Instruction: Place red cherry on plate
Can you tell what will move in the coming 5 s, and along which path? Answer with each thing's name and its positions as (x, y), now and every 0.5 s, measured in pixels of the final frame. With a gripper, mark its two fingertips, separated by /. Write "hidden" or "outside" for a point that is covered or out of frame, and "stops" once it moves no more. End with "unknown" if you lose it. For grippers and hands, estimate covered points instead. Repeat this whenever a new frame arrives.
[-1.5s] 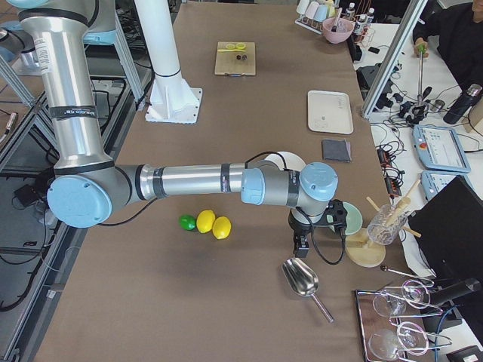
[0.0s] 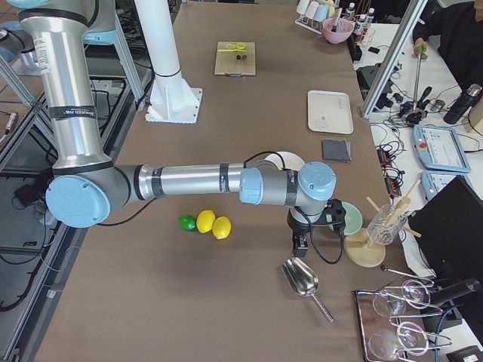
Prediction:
robot's right gripper: (293, 224)/(295, 251) (293, 224)/(295, 251) (293, 224)/(296, 251) (294, 223)/(296, 250) (296, 221)/(299, 248) (298, 219)/(301, 246) (298, 219)/(301, 246) (298, 213)/(302, 240) (303, 195)/(307, 218) (299, 178)/(303, 200) (289, 169)/(292, 189)

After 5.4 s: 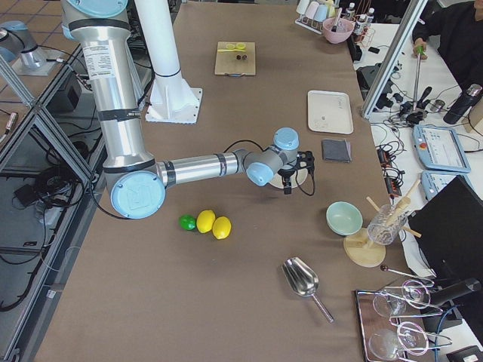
round white plate: (285, 170) (285, 170) (284, 169) (285, 164) (286, 155) (282, 138) (275, 116) (269, 98) (269, 102) stops
robot's right gripper: (284, 173)/(287, 192) (282, 181)/(284, 198) (284, 186)/(284, 190) (287, 185)/(287, 187) (290, 178)/(290, 179) (293, 144)/(293, 144) (277, 115)/(277, 116) (267, 109)/(267, 110) (268, 113)/(268, 114) (269, 113)/(268, 118) (277, 107)/(275, 122)

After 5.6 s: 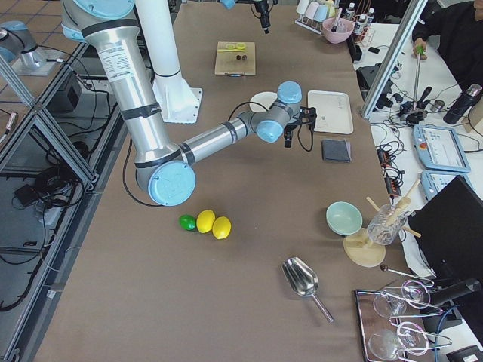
dark red cherry pair: (241, 57) (241, 57) (241, 57) (241, 57) (242, 57) (243, 57) (252, 69) (261, 82) (266, 93) (264, 99) (263, 105)
robot's left gripper: (267, 27)/(265, 34) (251, 45)/(251, 52) (245, 51)/(244, 58) (243, 53)/(242, 60) (243, 57)/(243, 59) (245, 55)/(245, 55) (253, 54)/(253, 55) (264, 73)/(264, 74) (268, 93)/(268, 94) (264, 100)/(264, 100) (264, 99)/(264, 103)

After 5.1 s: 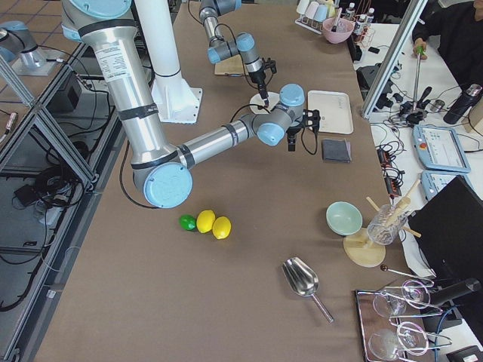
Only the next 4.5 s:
robot's left gripper: (265, 97)/(265, 103) (282, 77)/(280, 86) (299, 41)/(296, 50) (309, 9)/(305, 20) outside/(295, 2) outside stops
robot's right gripper: (292, 131)/(292, 149) (298, 139)/(298, 158) (302, 167)/(304, 186) (295, 203)/(299, 226) (286, 222)/(287, 247) stops

